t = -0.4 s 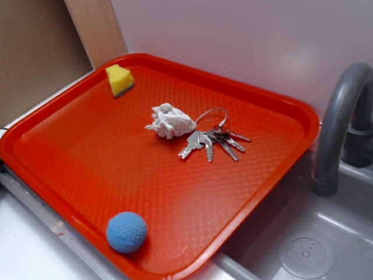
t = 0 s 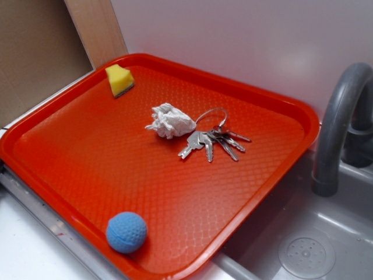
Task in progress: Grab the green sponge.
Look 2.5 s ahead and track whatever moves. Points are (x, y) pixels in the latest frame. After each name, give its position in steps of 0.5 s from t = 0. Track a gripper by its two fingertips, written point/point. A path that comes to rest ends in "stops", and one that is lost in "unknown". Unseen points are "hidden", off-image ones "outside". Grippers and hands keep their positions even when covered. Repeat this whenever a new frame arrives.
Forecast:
yellow and green sponge: (120, 80) (120, 80) (120, 80) (120, 80) (118, 78) (114, 70)
robot's right gripper: outside outside/(9, 16) (48, 42)/(85, 24) (97, 68)/(132, 56) (115, 90)/(150, 81) (121, 86)/(145, 81)

